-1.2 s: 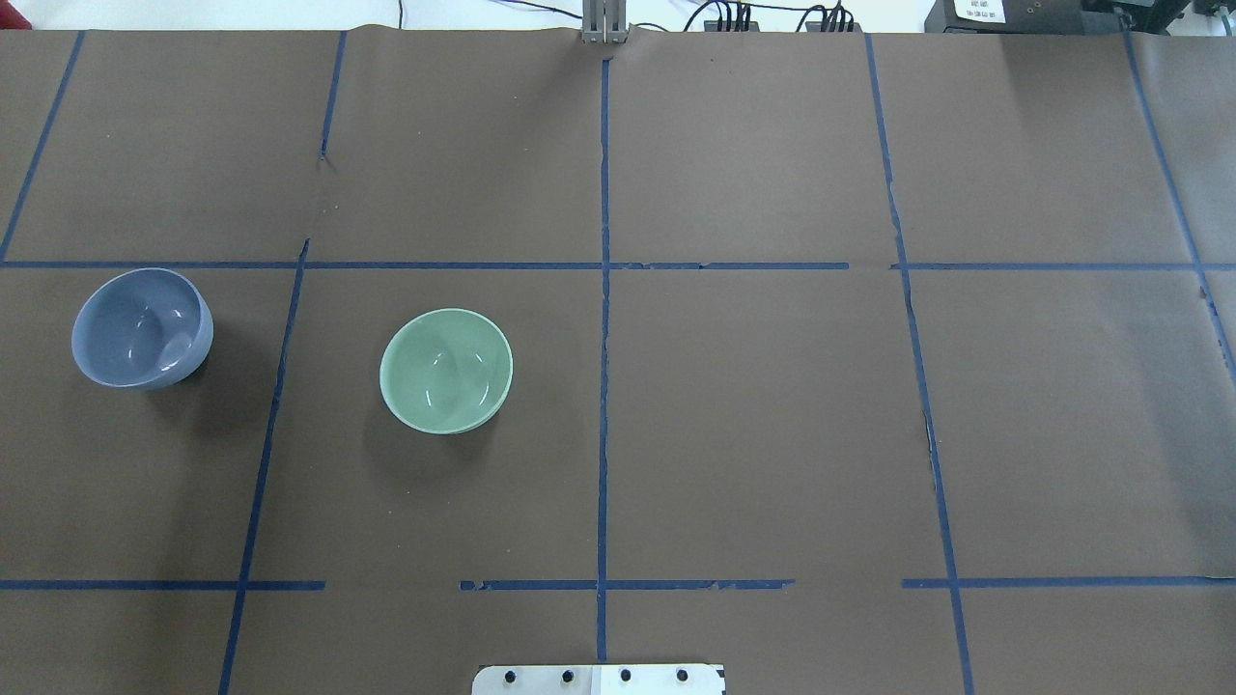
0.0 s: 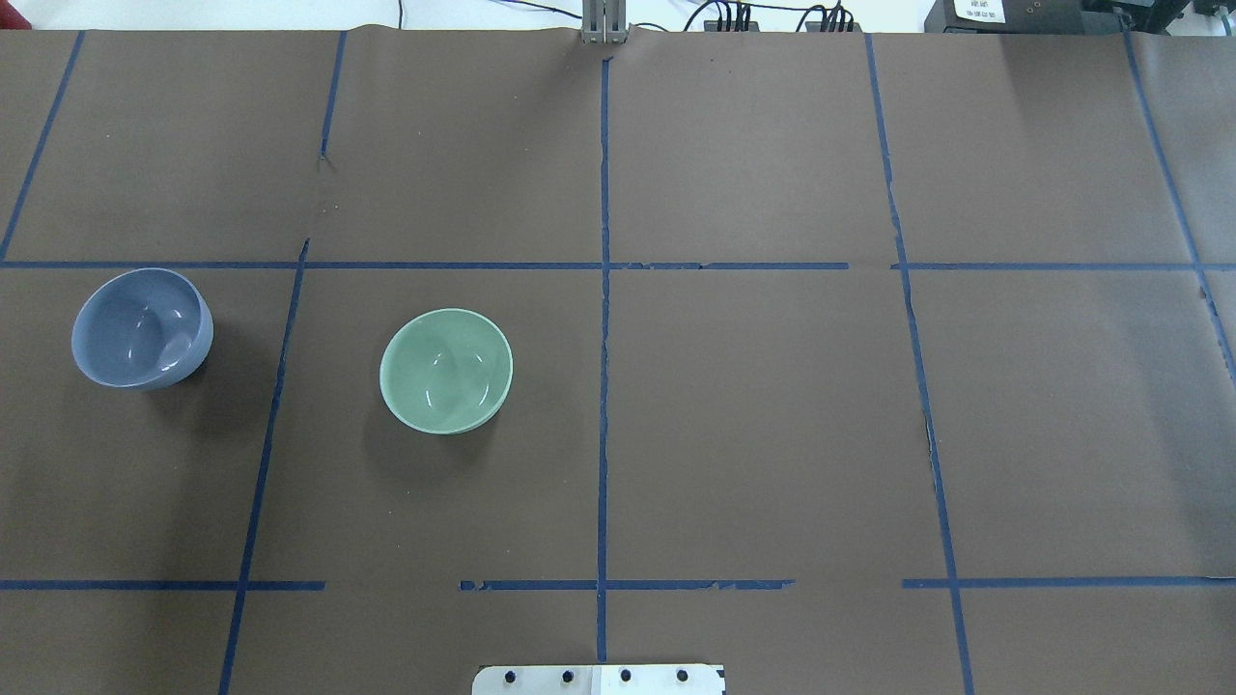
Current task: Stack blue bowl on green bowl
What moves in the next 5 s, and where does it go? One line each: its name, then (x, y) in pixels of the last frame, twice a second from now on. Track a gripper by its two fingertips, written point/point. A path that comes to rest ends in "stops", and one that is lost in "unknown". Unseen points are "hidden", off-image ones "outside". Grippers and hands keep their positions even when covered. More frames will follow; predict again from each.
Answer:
blue bowl: (143, 328) (143, 328) (143, 328) (143, 328) (148, 328) (179, 303) (272, 310) (381, 325) (452, 339) (446, 350) (442, 359)
robot's left gripper: outside outside (18, 321)/(88, 316) (60, 337)/(102, 334) (87, 331)/(90, 331) (98, 315)/(102, 315) (262, 329)/(265, 328) (376, 356)/(379, 354) (388, 367)/(391, 365) (383, 373)/(386, 372) (377, 385)/(380, 384)

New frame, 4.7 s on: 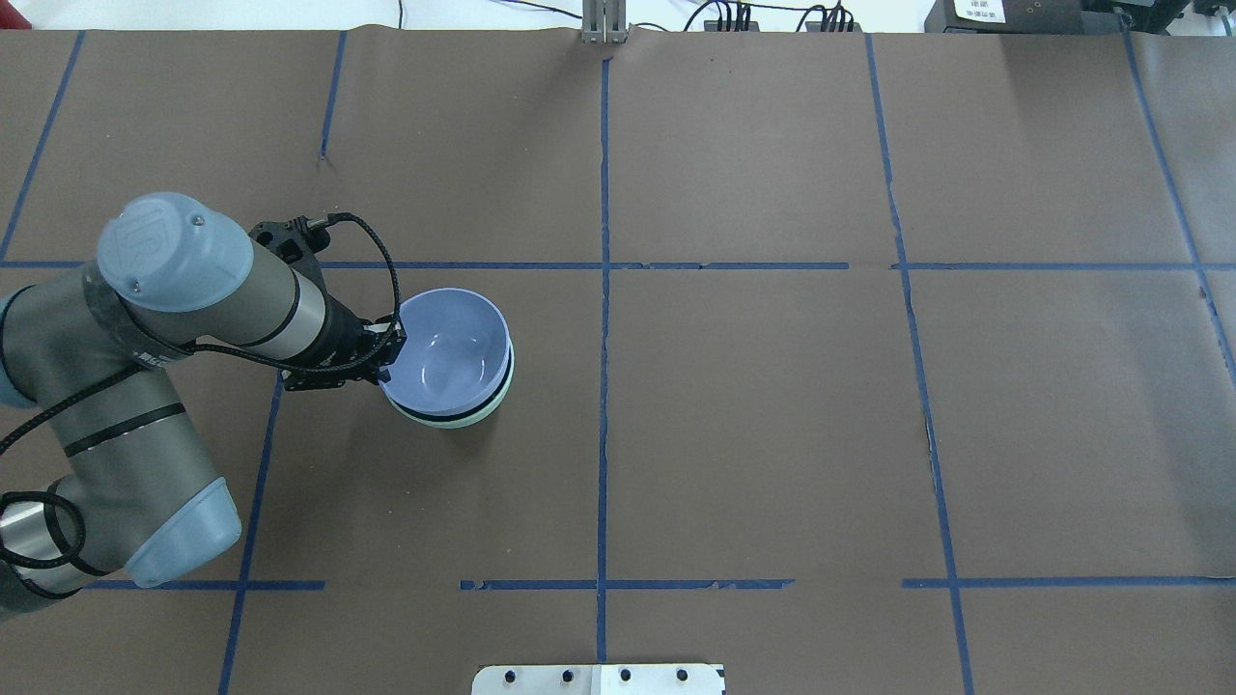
robot's left gripper: (380, 377)/(383, 376) (380, 387)/(383, 386) (377, 390)/(397, 382) (259, 374)/(335, 356) outside/(26, 315) outside outside stops

